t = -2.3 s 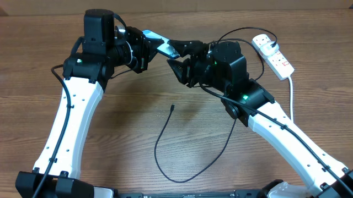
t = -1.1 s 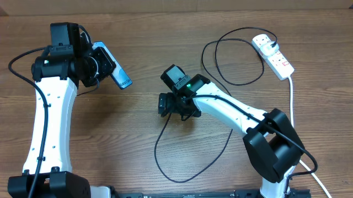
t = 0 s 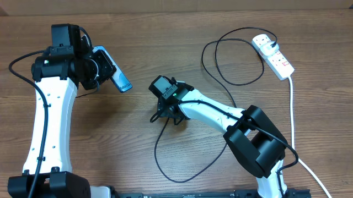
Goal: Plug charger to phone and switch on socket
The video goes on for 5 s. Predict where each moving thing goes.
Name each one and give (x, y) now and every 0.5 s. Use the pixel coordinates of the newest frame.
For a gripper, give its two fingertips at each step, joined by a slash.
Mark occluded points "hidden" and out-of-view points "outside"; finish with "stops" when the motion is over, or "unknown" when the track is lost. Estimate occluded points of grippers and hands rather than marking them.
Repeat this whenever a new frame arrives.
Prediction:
blue-screen smartphone: (112, 69) (112, 69) (112, 70) (116, 70) (117, 70) (119, 69) (126, 63) (137, 51) (139, 58) (141, 62) (141, 63)
black charger cable plug: hidden hidden hidden hidden hidden hidden hidden (154, 103) (156, 96) stops
robot's left gripper: (114, 71)/(114, 70) (114, 71)/(114, 70) (114, 72)/(114, 72) (118, 72)/(118, 71) (120, 71)/(120, 71) (120, 71)/(120, 71) (129, 64)/(129, 63) (140, 51)/(140, 51) (142, 57)/(142, 57) (143, 62)/(143, 62) (143, 62)/(143, 62)
robot's right gripper: (164, 111)/(181, 112) (174, 112)/(187, 112) (176, 112)/(183, 113) (176, 108)/(177, 108) (174, 108)/(183, 109) (179, 112)/(181, 112) (177, 95)/(177, 95) (157, 111)/(157, 111) (158, 102)/(158, 102) stops

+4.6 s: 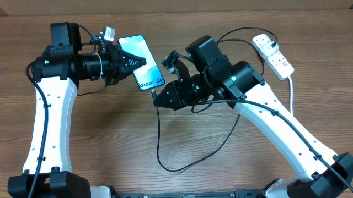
blue-screen smartphone: (141, 63) (141, 63) (142, 63) (141, 63) (142, 63) (142, 63) (142, 63) (140, 68) (138, 67) (139, 69) (153, 72)
black charger cable plug: (154, 95) (153, 95) (153, 95) (158, 93) (156, 94) (156, 94) (155, 94) (153, 99) (150, 98) hidden (162, 98)
robot's left gripper: (143, 63)/(143, 62) (144, 62)/(144, 62) (144, 63)/(144, 63) (144, 63)/(144, 63) (144, 63)/(144, 63) (145, 63)/(145, 63) (145, 64)/(145, 63) (144, 69)/(144, 69) (142, 69)/(142, 69) (143, 70)/(143, 70) (158, 71)/(159, 71)
robot's right gripper: (156, 104)/(156, 104) (156, 104)/(156, 104) (157, 103)/(157, 103) (161, 101)/(161, 101) (159, 103)/(159, 103) (159, 102)/(159, 102) (157, 102)/(157, 102) (156, 104)/(156, 104) (153, 103)/(153, 103) (144, 101)/(160, 95) (186, 76)/(206, 78)

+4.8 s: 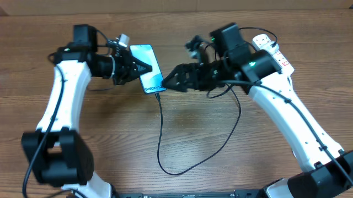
blue-screen smartphone: (148, 69) (162, 76) (166, 79) stops
black charger cable plug: (158, 96) (168, 101) (170, 102) (167, 102) stops
robot's left gripper: (151, 69)/(151, 69) (168, 78)/(168, 78) (164, 80)/(168, 78) (156, 81)/(165, 78) (141, 84)/(149, 82) (129, 52)/(152, 47) (133, 45)/(157, 39) stops
robot's right gripper: (166, 85)/(184, 84) (206, 69)/(229, 72) (219, 66)/(245, 69) (234, 61)/(262, 66) (262, 45)/(290, 54) (290, 33)/(315, 46) (291, 46)/(313, 58) (282, 51)/(302, 63) (280, 51)/(300, 64) (279, 52)/(298, 65) (277, 54)/(297, 67)

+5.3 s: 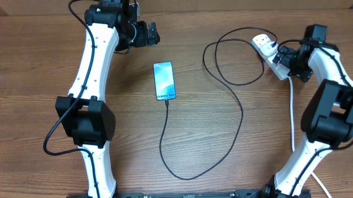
robot's left gripper: (133, 45)/(158, 40) (133, 45)/(158, 40) (133, 45)/(158, 40) (133, 45)/(158, 40) (133, 45)/(158, 40) (133, 45)/(158, 40) (133, 45)/(158, 40) (133, 45)/(158, 40) (133, 45)/(158, 40) (130, 53)/(158, 53) (125, 81)/(154, 81)
robot's right gripper: (277, 60)/(297, 73) (293, 64)/(323, 83) (284, 100)/(317, 114) (282, 109)/(314, 123) (265, 122)/(295, 123) (252, 111)/(279, 109) (245, 113)/(271, 109) stops

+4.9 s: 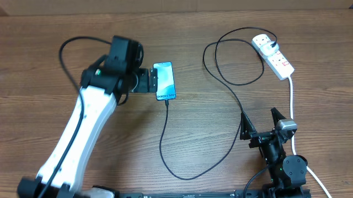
robot's left gripper: (126, 80)/(154, 81) (131, 92)/(157, 96) (116, 110)/(143, 112) (100, 118)/(127, 116) (98, 120)/(126, 118) (95, 117)/(124, 116) stops

